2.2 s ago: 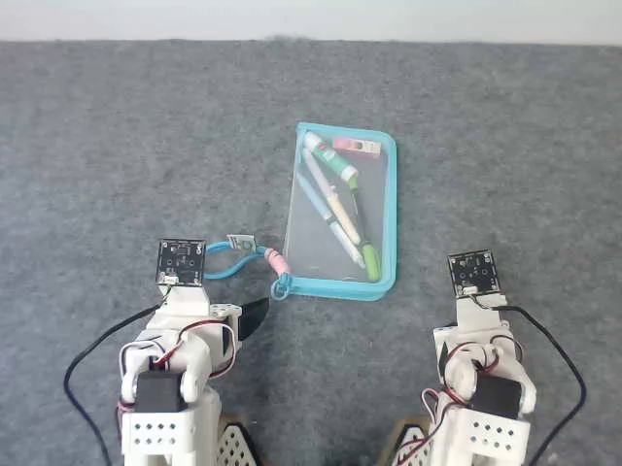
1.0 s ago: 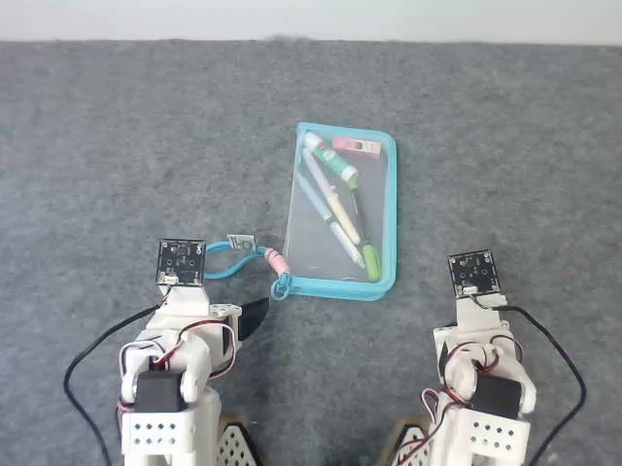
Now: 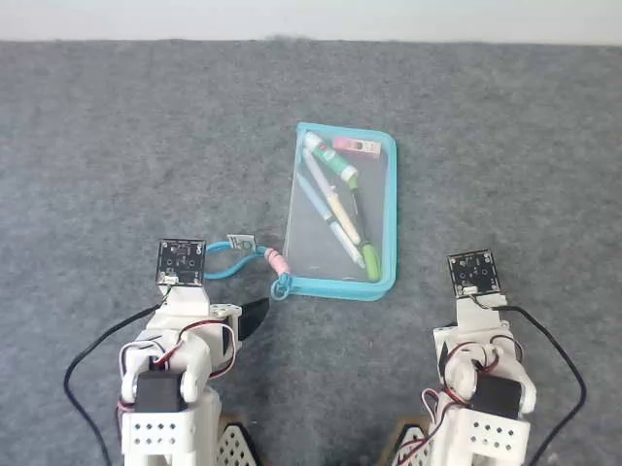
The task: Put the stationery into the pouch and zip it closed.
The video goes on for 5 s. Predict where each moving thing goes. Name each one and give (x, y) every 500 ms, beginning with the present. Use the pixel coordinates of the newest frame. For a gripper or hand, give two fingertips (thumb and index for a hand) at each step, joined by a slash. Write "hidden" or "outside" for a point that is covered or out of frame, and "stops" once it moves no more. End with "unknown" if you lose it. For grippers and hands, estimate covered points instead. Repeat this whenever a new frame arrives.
clear pouch with blue zipper: (342, 212) (342, 212) (342, 212) (342, 212) (344, 214) (353, 207) (327, 145) hidden hidden hidden hidden
left gripper: (185, 303)/(268, 298) (185, 303)/(268, 298) (185, 303)/(268, 298) (185, 303)/(268, 298) (190, 303)/(274, 300) (198, 303)/(282, 304) stops
human hand: outside outside outside (275, 300)/(276, 266) (317, 287)/(292, 262) (323, 261)/(328, 238) (258, 155)/(273, 123) outside outside outside outside

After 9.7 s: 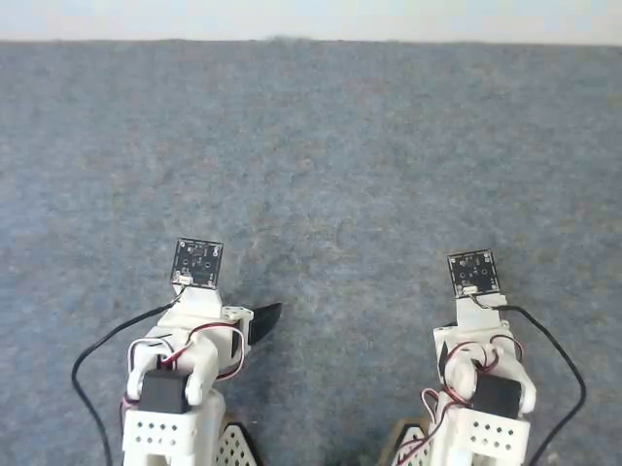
light blue pen: hidden hidden hidden (224, 354) (316, 351) (342, 347) (347, 345) stops
green and black marker: hidden hidden hidden (241, 330) (323, 332) (360, 320) (376, 311) stops
cream and lilac pen: hidden hidden hidden (237, 335) (331, 333) (379, 320) (400, 311) stops
pink eraser: hidden hidden hidden (264, 374) (343, 352) (389, 314) (412, 288) stops
green and white glue stick: hidden hidden hidden (285, 345) (346, 316) (408, 269) (444, 238) stops
human hand: outside outside outside (303, 332)/(272, 279) (337, 318)/(306, 291) (245, 318)/(239, 270) outside outside outside outside outside

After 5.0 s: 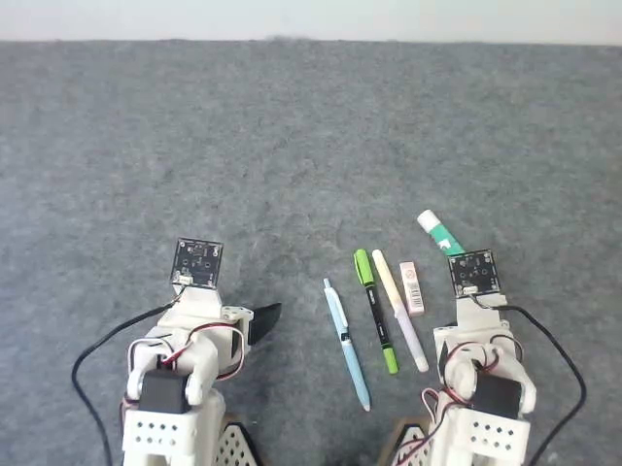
clear pouch with blue zipper: hidden hidden hidden (34, 296) (340, 217) (364, 185) stops
right gripper: (463, 313)/(470, 312) (463, 313)/(470, 312) (463, 313)/(470, 312) (463, 313)/(470, 312) (463, 313)/(470, 312) (462, 312)/(470, 311) (457, 305)/(464, 304) (441, 274)/(449, 273) (413, 241)/(420, 239) (395, 237)/(403, 236) (389, 239)/(397, 238)
human hand: outside outside outside outside (269, 309)/(252, 270) (126, 335)/(76, 324) outside outside outside outside outside

